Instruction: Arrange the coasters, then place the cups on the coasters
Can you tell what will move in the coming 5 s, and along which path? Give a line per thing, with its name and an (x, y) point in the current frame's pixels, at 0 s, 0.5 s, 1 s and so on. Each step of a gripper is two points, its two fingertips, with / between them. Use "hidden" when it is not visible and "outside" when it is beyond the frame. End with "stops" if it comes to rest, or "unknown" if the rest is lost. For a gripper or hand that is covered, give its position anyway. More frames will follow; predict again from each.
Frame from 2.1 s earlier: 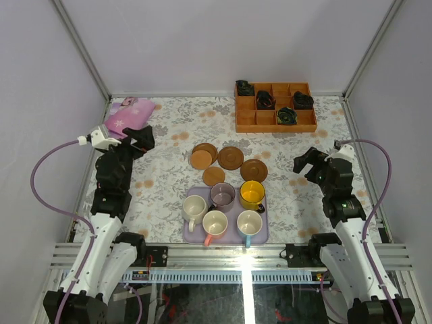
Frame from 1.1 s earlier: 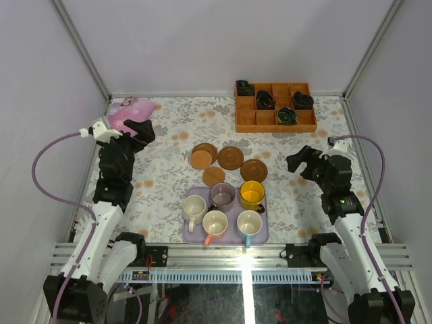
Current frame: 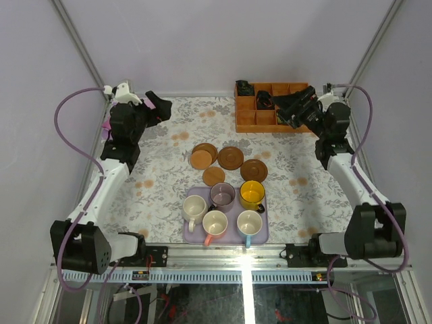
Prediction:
dark brown wooden coaster: (205, 153) (205, 153) (205, 153) (205, 153) (205, 153) (205, 153) (204, 153) (201, 152) (197, 151) (191, 152) (186, 155)
light wooden coaster: (200, 159) (200, 159) (200, 159) (200, 159) (200, 159) (200, 159) (200, 159) (198, 158) (197, 158) (194, 158) (191, 159)
robot's left gripper: (152, 107)/(170, 101) (154, 119)/(172, 110) (162, 125)/(174, 121) (198, 151)/(198, 151) (202, 155)/(202, 155) (210, 141)/(211, 141) (210, 145)/(211, 145) (204, 147)/(204, 147) (188, 147)/(188, 146) (181, 154)/(181, 154) (177, 159)/(178, 158)
robot's right gripper: (272, 98)/(277, 109) (265, 95)/(262, 107) (270, 107)/(284, 109) (265, 150)/(265, 150) (245, 155)/(245, 155) (238, 155)/(238, 155) (236, 157)/(236, 157) (234, 159)/(234, 159) (231, 161)/(231, 161) (229, 160)/(229, 160) (221, 155)/(221, 155)

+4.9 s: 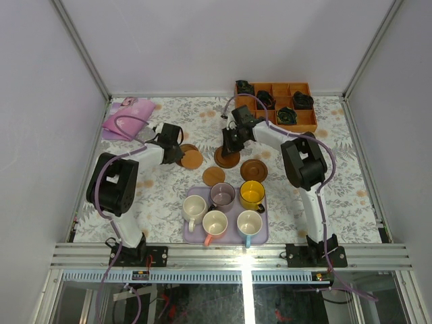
light wooden coaster: (192, 159) (190, 160) (190, 160) (190, 160) (191, 159) (192, 159) (192, 159) (193, 159) (197, 159) (205, 159) (207, 159)
robot's left gripper: (178, 158)/(179, 157) (177, 159)/(178, 159) (179, 148)/(181, 147) (173, 159)/(188, 153) (175, 164)/(191, 157) (178, 162)/(192, 156) (180, 154)/(196, 147) (181, 156)/(200, 149) (188, 156)/(205, 149) (199, 152)/(216, 145) (188, 151)/(205, 145)
robot's right gripper: (222, 156)/(222, 156) (219, 153)/(219, 153) (223, 140)/(229, 139) (226, 155)/(236, 153) (227, 158)/(237, 156) (227, 158)/(236, 156) (226, 158)/(236, 156) (227, 158)/(236, 157) (227, 159)/(236, 157) (227, 160)/(236, 158) (224, 149)/(224, 149)

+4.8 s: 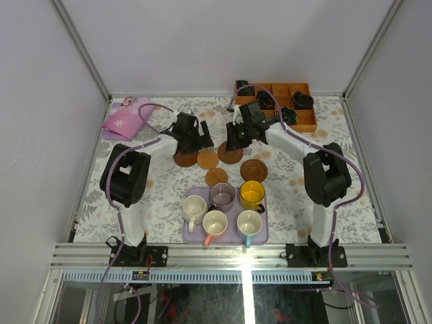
dark brown wooden coaster: (186, 156) (186, 156) (181, 156) (180, 156) (179, 155) stops
robot's left gripper: (194, 150)/(212, 143) (178, 157)/(192, 151) (171, 153)/(183, 147) (170, 153)/(184, 147) (171, 150)/(185, 144) (171, 147)/(184, 141) (171, 145)/(187, 138) (200, 150)/(200, 150) (217, 166)/(217, 166) (216, 172)/(216, 172) (215, 177)/(215, 177)
robot's right gripper: (226, 150)/(230, 149) (218, 155)/(218, 155) (210, 160)/(210, 160) (205, 155)/(205, 155) (201, 148)/(201, 148) (202, 147)/(202, 147) (221, 137)/(221, 137) (249, 170)/(249, 170) (255, 169)/(255, 169) (258, 168)/(258, 168) (261, 168)/(261, 168)

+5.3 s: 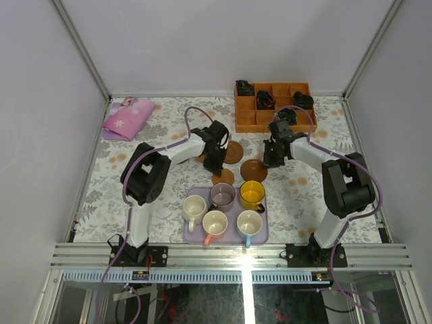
light wooden coaster: (223, 178) (227, 177) (233, 176) (243, 169) (250, 161) (252, 157) stops
dark brown wooden coaster: (254, 171) (254, 171) (258, 170) (268, 167) (275, 164) (277, 156) stops
robot's left gripper: (221, 176)/(221, 176) (236, 175)/(236, 175) (242, 173)/(242, 173) (252, 164)/(252, 164) (259, 156)/(259, 156) (258, 148)/(259, 148) (250, 138)/(252, 138) (236, 142)/(237, 142) (234, 149)/(234, 149) stops
robot's right gripper: (264, 167)/(264, 167) (271, 167)/(271, 167) (266, 158)/(266, 158) (267, 164)/(267, 164) (274, 162)/(274, 162) (277, 151)/(277, 151) (275, 144)/(275, 144) (258, 154)/(258, 154) (253, 155)/(253, 155) (250, 148)/(250, 148) (252, 146)/(252, 146)

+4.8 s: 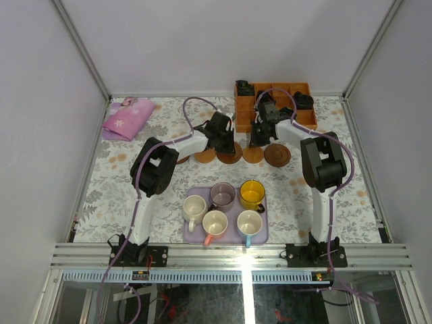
robot's left gripper: (234, 152)/(235, 152) (235, 148)/(237, 148) (225, 142)/(227, 142) (191, 137)/(192, 137) (189, 139)/(191, 138) (188, 144)/(189, 143) (187, 144)/(189, 143) (187, 144)/(189, 144) (192, 144)/(193, 143) (201, 144)/(202, 144) (202, 144)/(203, 144)
robot's right gripper: (250, 146)/(250, 146) (255, 141)/(255, 141) (275, 138)/(275, 138) (285, 142)/(285, 142) (282, 154)/(282, 154) (279, 155)/(279, 155) (281, 151)/(281, 151) (282, 149)/(282, 149) (283, 136)/(283, 136) (279, 151)/(279, 151) (278, 154)/(278, 154)

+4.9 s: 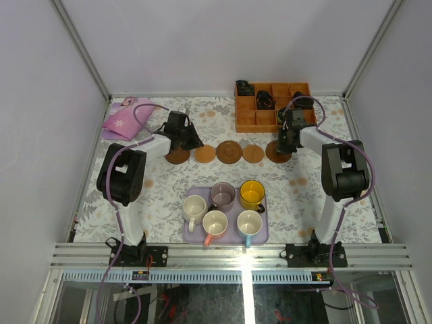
robot's left gripper: (202, 144)/(203, 144) (202, 144)/(203, 144) (202, 141)/(203, 141) (197, 146)/(207, 142) (188, 147)/(206, 142) (185, 159)/(204, 155) (185, 163)/(204, 159) (184, 165)/(203, 160) stops
robot's right gripper: (278, 153)/(278, 153) (278, 156)/(278, 156) (277, 135)/(277, 135) (276, 134)/(282, 135) (276, 143)/(290, 145) (268, 172)/(286, 171) (266, 200)/(281, 199) (262, 205)/(276, 203) (258, 209)/(271, 206) (255, 210)/(266, 207) (254, 210)/(261, 208)

